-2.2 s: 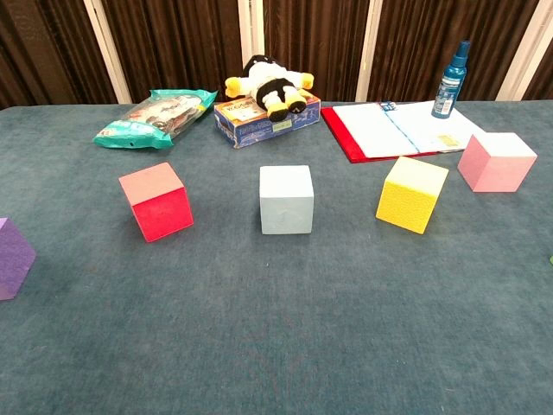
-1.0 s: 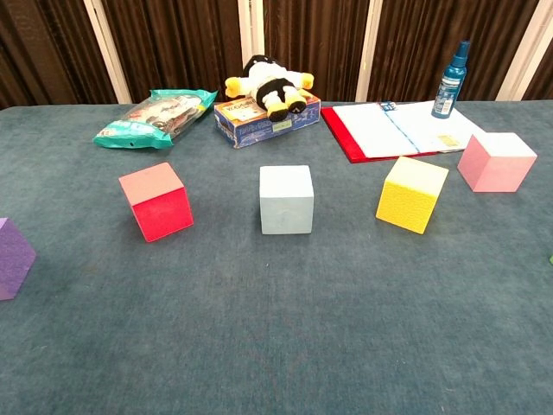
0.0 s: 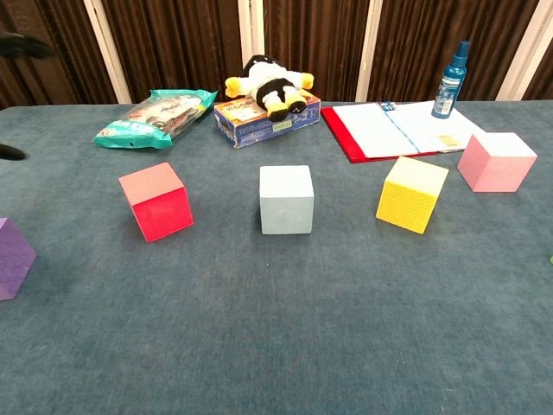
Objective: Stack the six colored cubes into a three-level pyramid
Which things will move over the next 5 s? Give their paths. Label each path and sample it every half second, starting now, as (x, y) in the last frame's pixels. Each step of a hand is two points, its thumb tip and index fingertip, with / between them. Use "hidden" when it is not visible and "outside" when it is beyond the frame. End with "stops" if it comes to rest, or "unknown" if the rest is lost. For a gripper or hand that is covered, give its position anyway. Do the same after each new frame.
red cube: (157, 201) (157, 201) (157, 201) (153, 199) (142, 194) (138, 196) (137, 196) (138, 196) (150, 194) (187, 183) (217, 191)
left robot hand: (25, 156)/(52, 53) (128, 192)/(157, 103) (158, 211)/(183, 129) (156, 209)/(176, 132) (133, 201)/(156, 126) (131, 212)/(158, 141) (133, 213)/(162, 143) (137, 209)/(165, 140) (152, 203)/(176, 133) (190, 191)/(210, 122) (223, 199)/(238, 131)

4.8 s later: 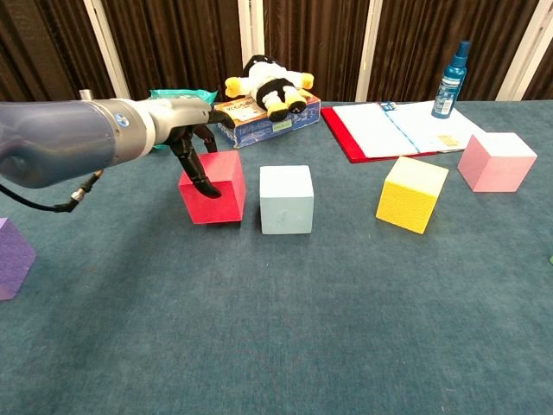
red cube: (213, 187) (223, 196) (229, 199) (233, 199) stops
left robot hand: (219, 195)/(233, 127) (230, 205)/(244, 137) (239, 207)/(251, 139) (243, 207)/(255, 140) (245, 208)/(257, 141) (245, 209)/(258, 144) (239, 213)/(256, 144) (223, 199)/(243, 126) (130, 144)/(151, 46) (24, 136)/(41, 19) outside

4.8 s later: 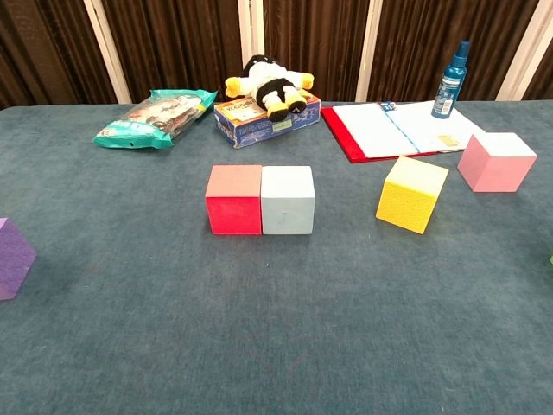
yellow cube: (411, 194) (411, 194) (411, 194) (410, 192) (422, 186) (425, 190) (424, 195) (424, 195) (424, 195) (424, 195) (441, 190)
right robot hand: outside (493, 204)/(474, 135) (445, 206)/(434, 141) (429, 199)/(423, 137) (447, 192)/(439, 132) (465, 188)/(453, 126) (469, 195)/(449, 130) (454, 208)/(435, 144) (416, 202)/(405, 137) (420, 198)/(415, 136) (448, 197)/(443, 136)

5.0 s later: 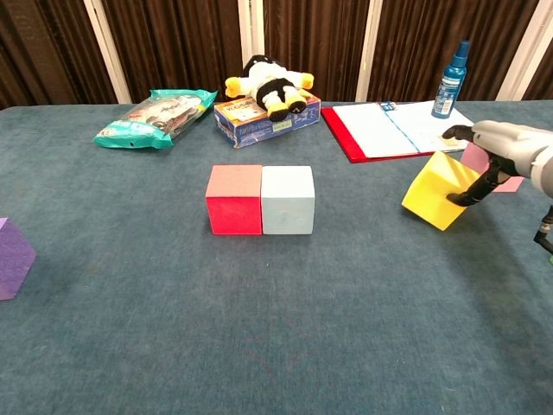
yellow cube: (441, 190) (435, 186) (441, 190) (441, 190) (440, 190) (434, 186) (419, 188) (392, 193) (373, 195) (362, 194) (354, 196)
right robot hand: (448, 197)/(443, 136) (460, 206)/(452, 144) (452, 197)/(442, 135) (459, 188)/(436, 129) (451, 193)/(429, 136) (442, 192)/(421, 133) (426, 196)/(404, 132) (396, 201)/(379, 137) (374, 204)/(361, 139) (362, 203)/(350, 138) (353, 205)/(340, 141)

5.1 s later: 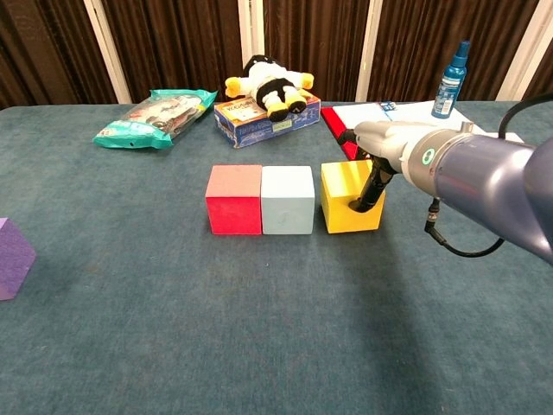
yellow cube: (353, 196) (344, 195) (341, 197) stops
right robot hand: (351, 205)/(339, 142) (340, 203)/(329, 141) (338, 205)/(327, 143) (337, 208)/(326, 146) (336, 208)/(324, 146) (336, 208)/(326, 146) (335, 206)/(327, 145) (334, 206)/(327, 145) (334, 207)/(327, 146) (334, 210)/(326, 150) (330, 214)/(322, 153)

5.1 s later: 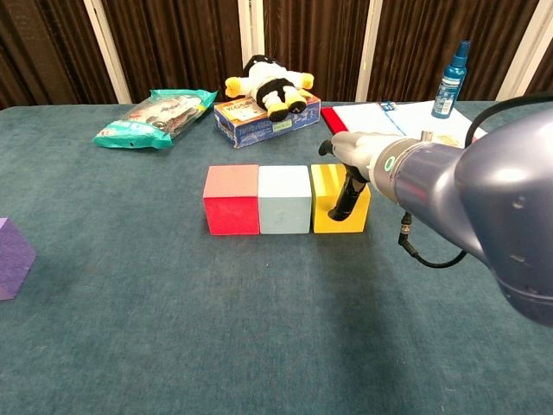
right robot hand: (329, 214)/(321, 153) (340, 214)/(328, 149) (377, 219)/(365, 153) (398, 242)/(383, 176) (386, 259)/(372, 191) (378, 259)/(367, 189) (378, 260)/(367, 191) (382, 259)/(369, 192) (379, 266)/(369, 198) (370, 269)/(360, 200) (383, 255)/(370, 186)

